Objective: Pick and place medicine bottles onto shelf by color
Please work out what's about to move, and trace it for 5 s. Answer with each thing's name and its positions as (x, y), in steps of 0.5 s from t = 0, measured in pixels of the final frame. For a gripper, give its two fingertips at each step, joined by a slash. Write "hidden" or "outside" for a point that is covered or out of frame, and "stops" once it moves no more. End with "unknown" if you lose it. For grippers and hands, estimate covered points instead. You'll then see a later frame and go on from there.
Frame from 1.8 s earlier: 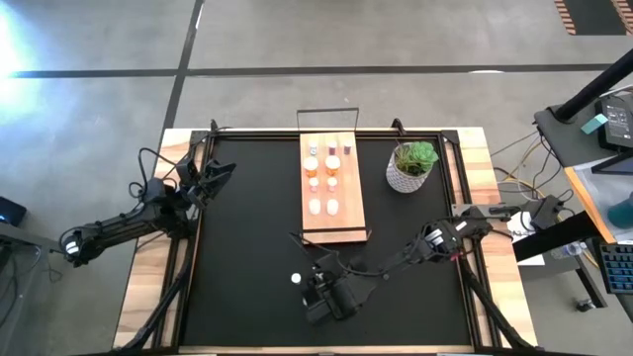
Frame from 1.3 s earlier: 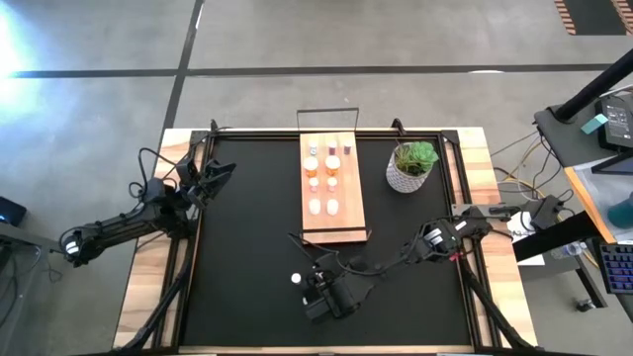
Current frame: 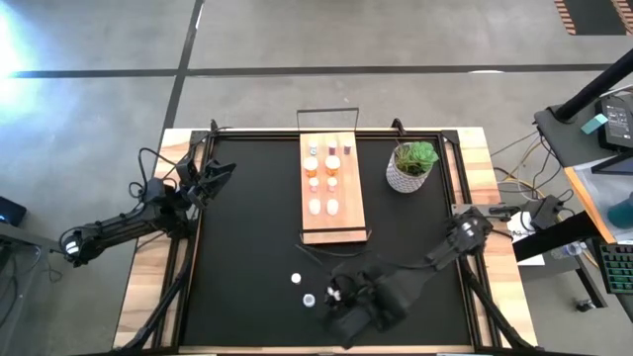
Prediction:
orange pill bottle with white cap: (333, 295) (364, 258) (381, 189) (354, 148) hidden hidden hidden hidden hidden hidden (350, 167)
right gripper: (335, 302)/(328, 288) (365, 267)/(359, 251) (379, 199)/(378, 181) (354, 157)/(355, 141) (350, 163)/(351, 148) (348, 168)/(349, 154) (349, 172)/(349, 158) (350, 174)/(350, 160) (350, 177)/(350, 156) (352, 175)/(353, 149) (360, 199)/(358, 171)

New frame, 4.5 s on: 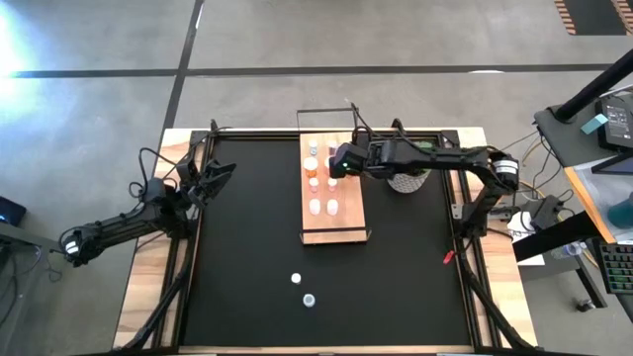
right gripper: (352, 175)/(353, 149) (360, 199)/(358, 171) (360, 252)/(353, 225) (349, 280)/(340, 254) (331, 293)/(321, 268) (313, 306)/(302, 281) (305, 300)/(296, 277) (300, 290)/(292, 268) stops

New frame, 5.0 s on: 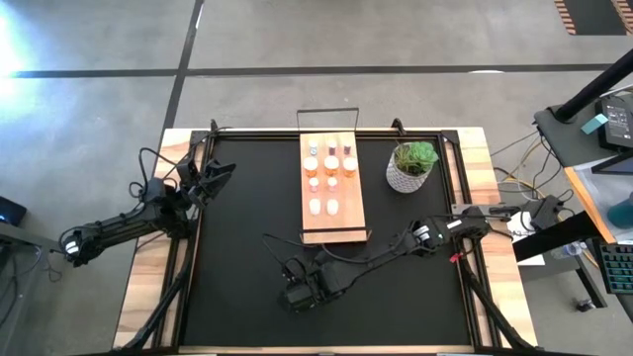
right gripper: (299, 288)/(292, 272) (299, 288)/(293, 274) (298, 286)/(294, 276) (298, 286)/(293, 276) (298, 286)/(291, 273) (304, 286)/(295, 267) (310, 294)/(300, 270) (312, 306)/(302, 284) (312, 309)/(304, 291) (311, 307)/(305, 294) (312, 302)/(307, 290)

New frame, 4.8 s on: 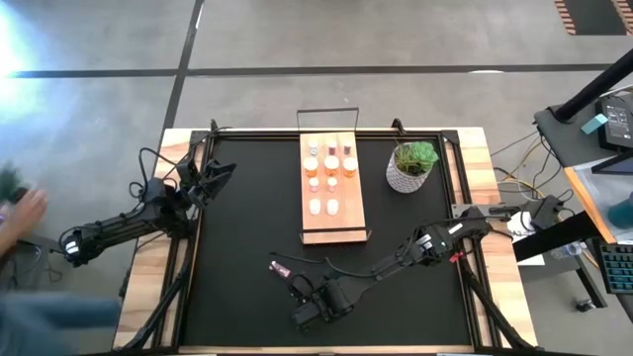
white medicine bottle: hidden hidden hidden (315, 273) hidden hidden hidden hidden hidden (352, 210) (352, 210)
right gripper: (311, 306)/(306, 295) (313, 296)/(308, 284) (316, 286)/(310, 273) (326, 259)/(321, 246) (340, 217)/(337, 205) (345, 205)/(344, 193) (351, 211)/(350, 198) (352, 215)/(351, 199) (352, 215)/(350, 196) (351, 207)/(348, 183) (366, 217)/(363, 188)

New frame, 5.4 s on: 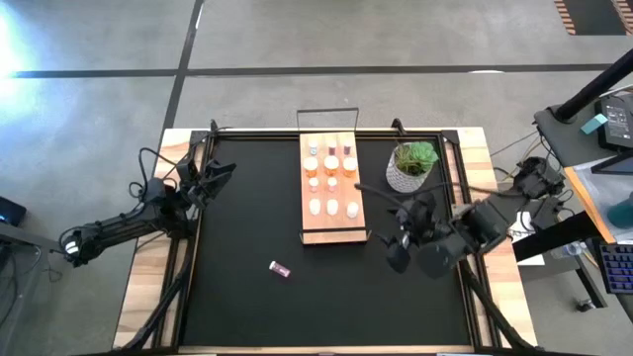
small pink bottle with white cap: (280, 269) (280, 269) (280, 269) (280, 269) (280, 269) (280, 269) (280, 269) (280, 269) (280, 268) (289, 271) (327, 259)
right gripper: (386, 243)/(384, 210) (365, 274)/(362, 241) (329, 295)/(328, 264) (313, 296)/(315, 266) (299, 296)/(306, 268) (288, 291)/(295, 266) (282, 284)/(289, 265) (280, 278)/(287, 266) (281, 275)/(286, 266) (290, 277)/(294, 268) (328, 265)/(332, 256)

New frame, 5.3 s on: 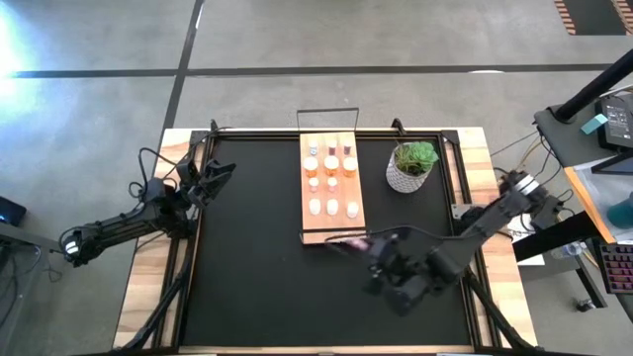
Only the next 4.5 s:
small pink bottle with white cap: (359, 244) (393, 239) (408, 233) (410, 238) (409, 241) (409, 242) stops
right gripper: (360, 250)/(365, 241) (394, 246)/(400, 238) (408, 240)/(414, 233) (409, 244)/(416, 238) (406, 249)/(418, 239) (404, 253)/(418, 236) (406, 253)/(415, 233) (412, 254)/(410, 233) (415, 253)/(408, 236) (415, 250)/(409, 240)

